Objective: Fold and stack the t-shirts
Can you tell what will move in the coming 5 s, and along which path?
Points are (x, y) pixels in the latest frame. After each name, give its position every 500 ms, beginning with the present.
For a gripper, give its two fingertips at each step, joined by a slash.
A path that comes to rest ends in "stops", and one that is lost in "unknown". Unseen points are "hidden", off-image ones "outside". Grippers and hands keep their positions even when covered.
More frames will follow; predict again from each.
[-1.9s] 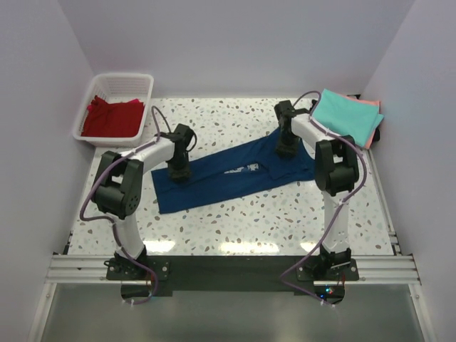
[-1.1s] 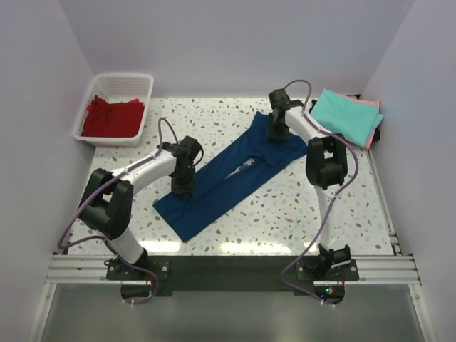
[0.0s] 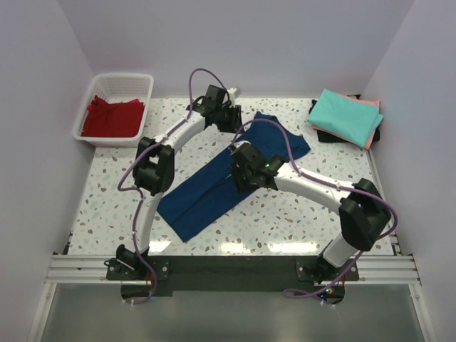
navy blue t-shirt: (230, 176) (230, 176) (239, 188) (247, 196) (242, 183) (234, 173) (230, 171) stops
robot's left gripper: (238, 132)/(244, 132) (238, 137)/(244, 137) (247, 136)/(252, 137) (274, 156)/(280, 158) (260, 141)/(269, 141) (237, 129)/(245, 127) (220, 115)/(232, 114) (181, 184)/(193, 182) (188, 212)/(198, 210) (202, 221)/(211, 221) (208, 232)/(215, 232)
robot's right gripper: (238, 189)/(248, 186) (212, 206)/(220, 201) (227, 219)/(235, 213) (246, 231)/(253, 225) (250, 230)/(258, 224) (255, 226)/(264, 220) (250, 204)/(262, 200) (261, 210)/(275, 209) (257, 222)/(270, 221) (252, 233)/(264, 232) (248, 236)/(259, 235)

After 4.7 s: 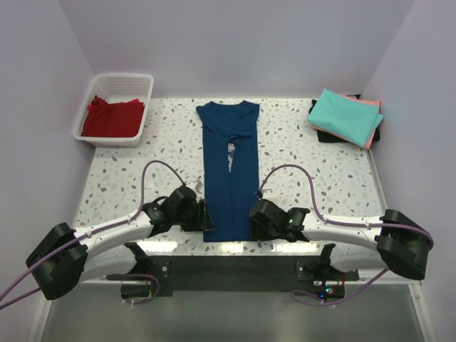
navy blue t-shirt: (230, 171) (230, 171) (230, 171) (230, 171) (231, 175) (234, 184) (234, 174) (234, 161) (234, 156) (234, 152) (234, 152)
robot's left gripper: (204, 227)/(213, 227) (207, 232)/(214, 232) (203, 234)/(211, 233) (209, 236)/(209, 236) (208, 238)/(208, 238) (209, 253)/(209, 253) (214, 230)/(214, 230) (212, 195)/(212, 195) (212, 161)/(212, 161) (211, 149)/(211, 149) (202, 139)/(210, 137)
robot's right gripper: (249, 236)/(260, 235) (248, 236)/(258, 236) (246, 236)/(258, 236) (248, 236)/(252, 236) (254, 241)/(254, 241) (260, 251)/(260, 251) (264, 228)/(264, 228) (265, 195)/(265, 195) (257, 162)/(257, 162) (253, 150)/(254, 150) (253, 135)/(265, 135)

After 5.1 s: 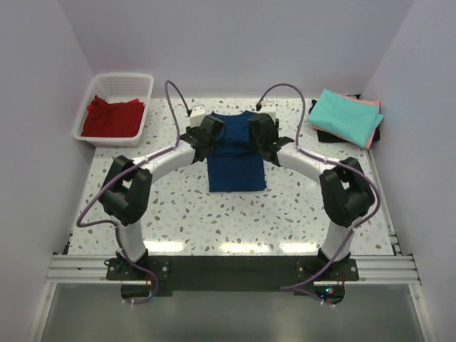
navy blue t-shirt: (234, 152) (234, 152) (234, 152) (234, 152) (234, 152) (234, 152) (234, 152) (234, 152) (234, 152) (235, 159) (237, 170)
robot's left gripper: (200, 145)/(207, 143) (210, 168)/(217, 168) (212, 157)/(217, 156) (210, 137)/(214, 136) (199, 158)/(206, 157) (201, 184)/(208, 182) (209, 182)/(215, 181) (207, 185)/(213, 183) (208, 184)/(214, 182) (214, 189)/(216, 188) (214, 199)/(214, 199)
robot's right gripper: (256, 137)/(268, 137) (266, 159)/(275, 159) (250, 156)/(258, 156) (245, 141)/(253, 141) (256, 156)/(271, 155) (261, 184)/(275, 182) (256, 183)/(264, 183) (256, 187)/(261, 186) (255, 186)/(261, 186) (258, 187)/(258, 187) (258, 202)/(258, 202)

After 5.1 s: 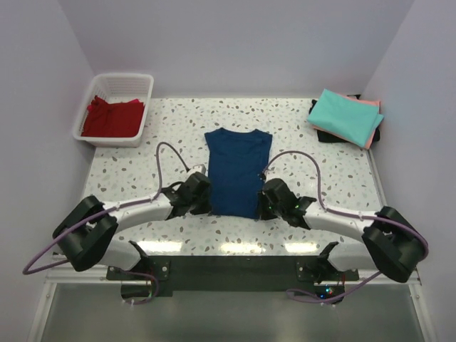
navy blue t-shirt: (238, 173) (236, 182) (236, 172) (237, 169) (236, 167) (234, 165) (234, 165) (234, 165) (234, 165) (243, 165) (275, 166)
robot's left gripper: (211, 208)/(211, 208) (211, 219)/(211, 219) (214, 189)/(214, 189) (204, 166)/(204, 166) (208, 150)/(208, 150) (196, 136)/(205, 133) (200, 148)/(210, 146) (193, 160)/(203, 157) (184, 154)/(194, 151) (180, 151)/(190, 148) (181, 152)/(191, 149)
robot's right gripper: (256, 212)/(256, 212) (267, 212)/(267, 212) (270, 186)/(270, 186) (262, 159)/(262, 159) (257, 149)/(257, 149) (255, 132)/(266, 131) (256, 146)/(275, 145) (258, 155)/(276, 156) (250, 161)/(265, 162) (256, 165)/(256, 165) (298, 162)/(298, 162)

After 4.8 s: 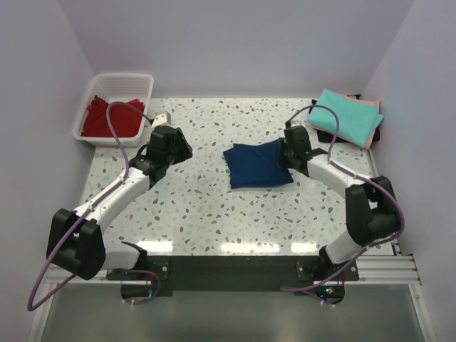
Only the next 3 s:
navy blue t-shirt: (257, 165) (302, 168) (334, 166) (347, 166) (354, 166) stops
robot's left gripper: (181, 152)/(191, 148) (179, 155)/(189, 152) (181, 155)/(191, 151) (183, 153)/(193, 150) (187, 155)/(198, 152) (190, 156)/(203, 153) (190, 158)/(206, 156)
robot's right gripper: (280, 161)/(280, 161) (327, 167)/(327, 167) (360, 164)/(360, 164) (375, 167)/(375, 167) (371, 164)/(386, 169) (348, 149)/(364, 154) (295, 150)/(312, 152)

